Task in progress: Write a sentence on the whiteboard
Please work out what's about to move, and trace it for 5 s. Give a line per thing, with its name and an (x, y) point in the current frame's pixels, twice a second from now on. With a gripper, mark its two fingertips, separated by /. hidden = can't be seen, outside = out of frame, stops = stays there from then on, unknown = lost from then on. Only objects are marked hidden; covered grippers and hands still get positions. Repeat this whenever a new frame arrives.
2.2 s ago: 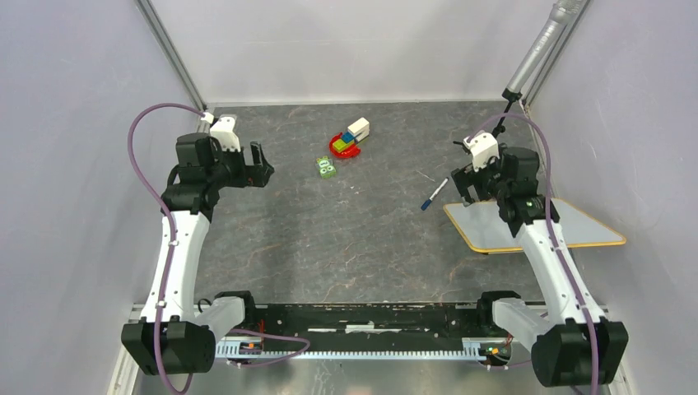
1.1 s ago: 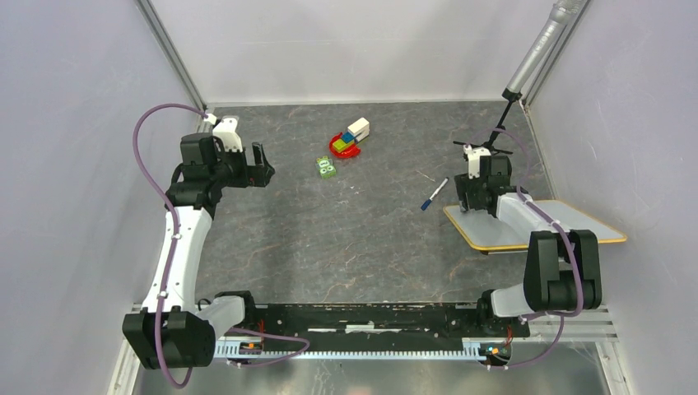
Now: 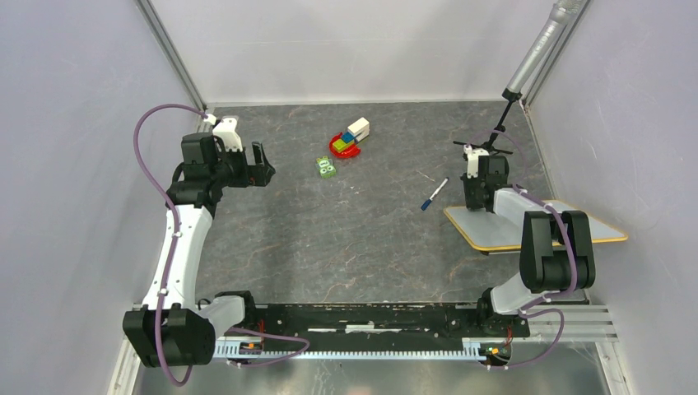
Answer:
yellow-framed whiteboard: (533, 225) (519, 218) (475, 200) (430, 181) (411, 179) (411, 175) (417, 168) stops
black tripod stand with silver tube: (520, 81) (520, 81) (507, 79) (491, 76) stops
robot's right gripper: (468, 202)/(471, 201) (448, 211)/(450, 209) (414, 218)/(415, 215) (385, 229)/(384, 227) (384, 243)/(380, 237) (405, 247)/(393, 227) (413, 249)/(404, 225) (403, 234)/(413, 218) (410, 233)/(428, 225) (408, 226)/(422, 221) (419, 220)/(419, 220)

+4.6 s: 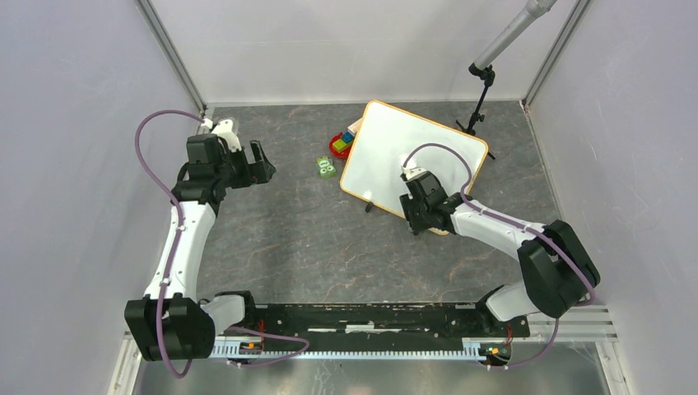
yellow-framed whiteboard: (412, 167) (416, 165) (418, 164) (418, 164) (411, 163) (393, 161) (376, 164) (364, 169) stops
white marker pen: hidden hidden hidden hidden hidden (416, 206) (415, 206) (413, 209) (408, 215) (411, 216) (434, 216)
blue marker cap: hidden hidden hidden hidden hidden (428, 213) (428, 213) (425, 216) (419, 224) (423, 224) (448, 225)
robot's left gripper: (245, 173)/(273, 168) (246, 173)/(273, 169) (246, 172)/(273, 167) (246, 172)/(273, 167) (252, 172)/(279, 169) (272, 179)/(296, 181) (277, 179)/(300, 184) (271, 165)/(295, 171) stops
robot's right gripper: (410, 224)/(421, 221) (419, 219)/(419, 219) (433, 215)/(447, 207) (433, 230)/(448, 223) (440, 225)/(446, 223) (441, 208)/(441, 208) (427, 200)/(427, 200) (415, 204)/(420, 200) (415, 213)/(419, 208) (409, 220)/(412, 216) (446, 223)/(446, 221)

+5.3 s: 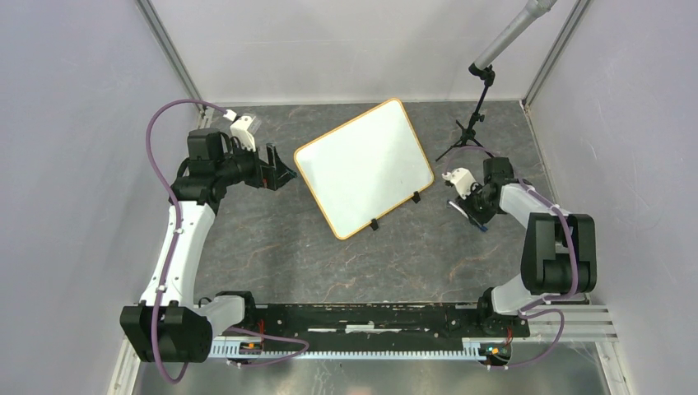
yellow-framed whiteboard: (364, 169) (364, 169) (364, 169) (364, 169) (366, 185) (367, 204) (365, 215) stops
white marker pen: (467, 215) (467, 215) (467, 215) (467, 215) hidden hidden hidden (467, 215) (467, 215) (467, 215) (465, 201)
robot's left gripper: (272, 167)/(295, 173) (272, 167)/(295, 173) (269, 165)/(294, 169) (268, 165)/(292, 168) (267, 163)/(292, 166) (265, 162)/(290, 164) stops
robot's right gripper: (471, 222)/(475, 218) (441, 211)/(449, 201) (416, 204)/(423, 196) (416, 199)/(417, 198) (423, 221)/(423, 221) (421, 241)/(421, 241) (416, 254)/(429, 243) (447, 209)/(466, 194) (458, 214)/(465, 202) (459, 214)/(464, 205) (464, 211)/(464, 211)

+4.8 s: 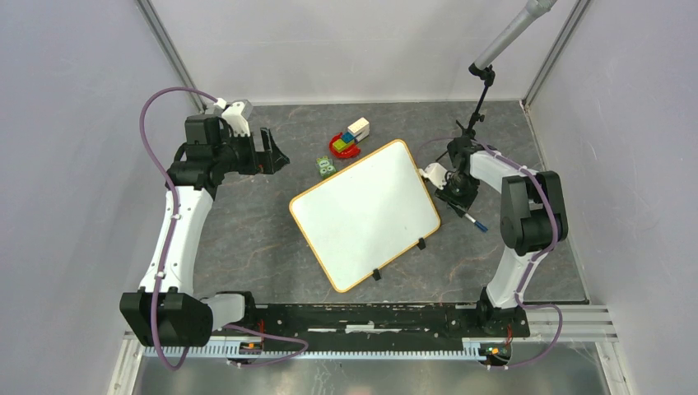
white marker pen: (467, 215) (460, 169) (407, 144) (374, 134) (370, 134) (361, 152) (359, 180) (362, 198) (365, 204) (368, 210) (372, 201)
blue marker cap: (481, 226) (471, 183) (408, 164) (368, 157) (363, 157) (350, 172) (341, 194) (342, 209) (344, 214) stops
robot's left gripper: (262, 159)/(288, 159) (261, 154)/(287, 155) (296, 139)/(315, 150) (344, 152)/(353, 164) (363, 163)/(367, 167) (357, 175)/(357, 175) (339, 197)/(339, 197) (344, 220)/(344, 220) (347, 224)/(347, 224) (348, 224)/(348, 224) (348, 218)/(348, 218)
robot's right gripper: (461, 215)/(464, 210) (462, 179)/(462, 179) (405, 124)/(405, 124) (369, 127)/(369, 127) (369, 129)/(369, 129) (369, 151)/(377, 140) (385, 196)/(390, 165) (373, 220)/(371, 195) (365, 218)/(364, 207) (363, 214)/(363, 210) (365, 205)/(365, 203)

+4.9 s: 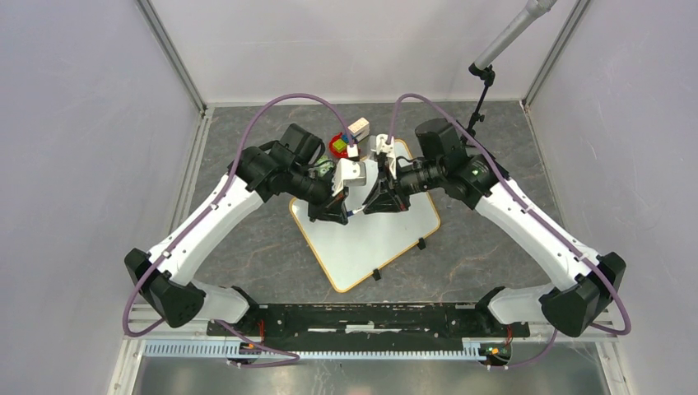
yellow-framed whiteboard: (365, 215) (365, 215) (365, 215) (365, 215) (365, 215) (365, 215) (365, 215) (367, 215) (373, 215) (383, 218) (386, 219)
white marker pen: (369, 206) (399, 162) (398, 194) (387, 204) (382, 208) (381, 206) (372, 204) (365, 203) stops
blue marker cap: (347, 215) (324, 215) (263, 177) (264, 208) (266, 224) stops
robot's left gripper: (348, 220)/(348, 220) (326, 223)/(326, 223) (262, 185)/(262, 185) (260, 219)/(261, 219) (264, 225)/(267, 227) (262, 223)/(274, 227) (264, 173)/(279, 180) (294, 197)/(299, 200) (313, 200)/(313, 200) (327, 197)/(327, 197) (314, 195)/(317, 198)
robot's right gripper: (364, 207)/(364, 205) (401, 161)/(401, 159) (400, 195)/(400, 193) (385, 209)/(385, 207) (381, 209)/(381, 207) (382, 209)/(382, 207) (371, 205)/(371, 203) stops

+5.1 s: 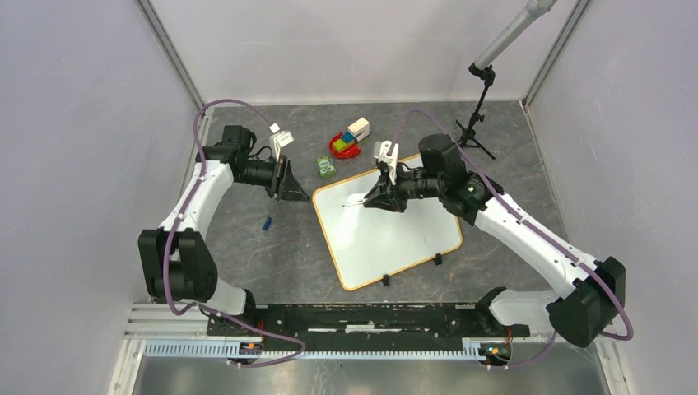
white marker pen: (365, 201) (357, 201) (353, 195) (353, 195) (351, 194) (349, 193) (351, 191) (348, 190) (345, 196) (348, 205) (356, 202)
robot's right gripper: (364, 202)/(364, 200) (353, 203)/(354, 201) (350, 197)/(351, 195) (350, 197)/(351, 195) (348, 196)/(349, 194) (346, 194)/(347, 192) (348, 193)/(348, 191) (345, 190)/(346, 188) (339, 196)/(340, 194) (344, 208)/(344, 206) (353, 205)/(353, 203)

